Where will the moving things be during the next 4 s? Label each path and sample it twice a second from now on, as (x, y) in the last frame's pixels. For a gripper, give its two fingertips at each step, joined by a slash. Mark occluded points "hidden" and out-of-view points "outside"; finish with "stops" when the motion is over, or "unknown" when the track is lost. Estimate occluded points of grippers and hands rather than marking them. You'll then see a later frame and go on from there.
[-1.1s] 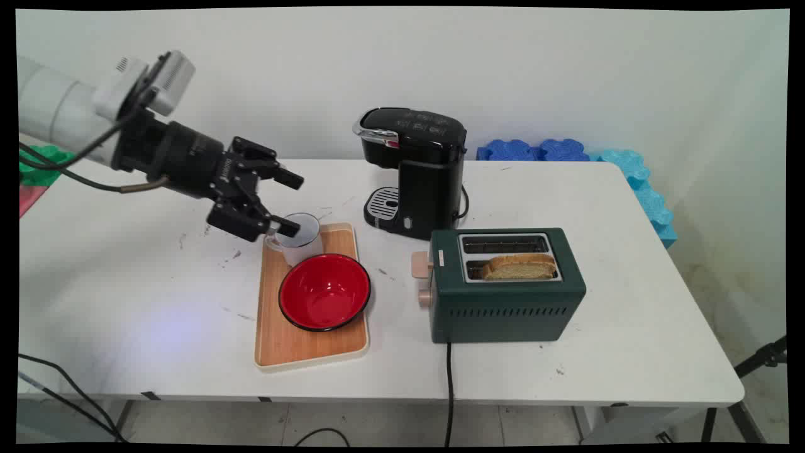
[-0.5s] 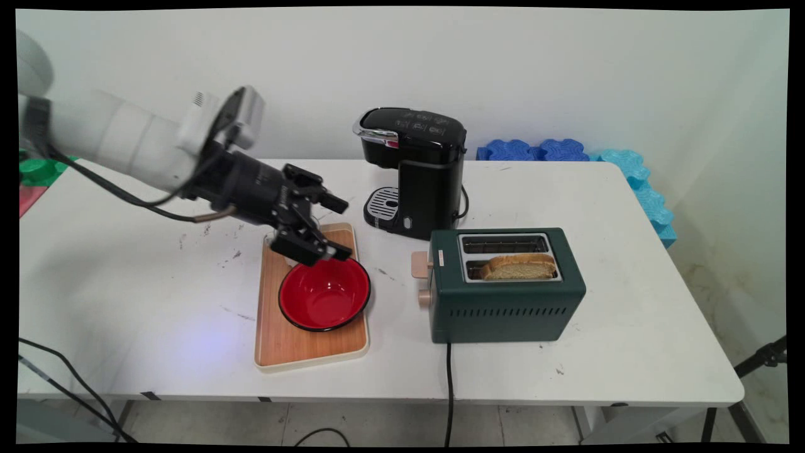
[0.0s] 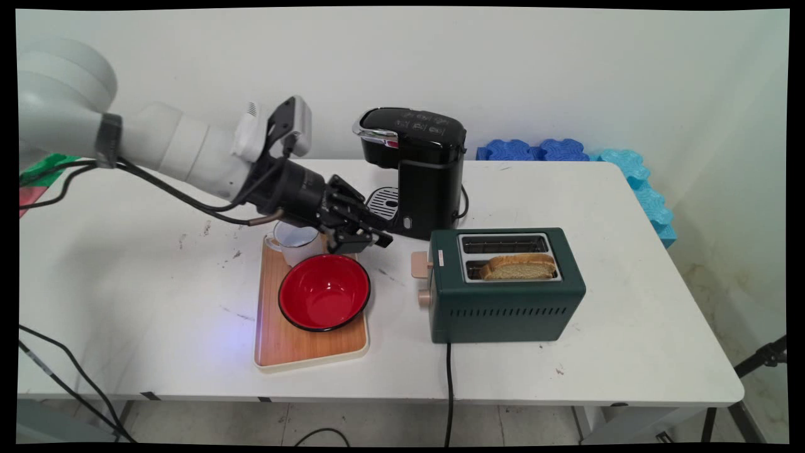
beige toaster lever: (420, 264) (420, 264) (420, 264) (420, 264) (420, 264) (420, 265) (420, 270) (419, 277) (419, 283)
black robot gripper: (386, 226)/(389, 242) (398, 237)/(396, 244) (409, 244)/(406, 250) (412, 246)/(410, 253) (415, 248)/(412, 255) (420, 253)/(417, 259) (422, 260)/(420, 266) (420, 267)/(417, 273) (418, 273)/(415, 279)

